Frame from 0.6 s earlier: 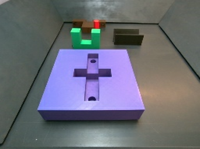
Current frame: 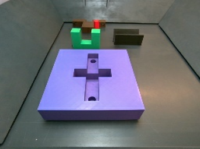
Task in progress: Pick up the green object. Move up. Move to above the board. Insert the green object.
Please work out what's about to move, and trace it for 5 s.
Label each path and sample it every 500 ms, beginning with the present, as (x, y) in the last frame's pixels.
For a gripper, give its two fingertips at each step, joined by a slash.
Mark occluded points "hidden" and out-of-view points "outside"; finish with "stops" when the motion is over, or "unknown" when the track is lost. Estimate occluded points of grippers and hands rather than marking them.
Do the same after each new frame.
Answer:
green U-shaped block: (86, 42) (86, 42) (86, 42) (86, 42) (86, 42) (86, 42) (87, 42) (87, 37) (87, 31) hidden hidden
gripper: (107, 7)/(85, 6) (108, 17)/(85, 16) (108, 27)/(85, 26) (109, 36)/(86, 35) (102, 41)/(92, 41) (101, 40)/(92, 39) (101, 40)/(91, 40) (102, 41)/(92, 40) (104, 23)/(93, 22) outside outside

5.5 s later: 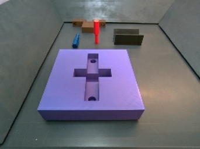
green U-shaped block: hidden (85, 6) (99, 31) (96, 37) (95, 42) (93, 46) (92, 52) (90, 58) (90, 58) (92, 61) (92, 63)
gripper: outside outside (125, 25)/(107, 26) (121, 33)/(104, 33) (118, 38)/(102, 39) (116, 43)/(101, 43) (114, 49)/(99, 49) (112, 55)/(97, 55) (111, 55)/(96, 55) (114, 57)/(100, 57) (112, 66)/(98, 65)

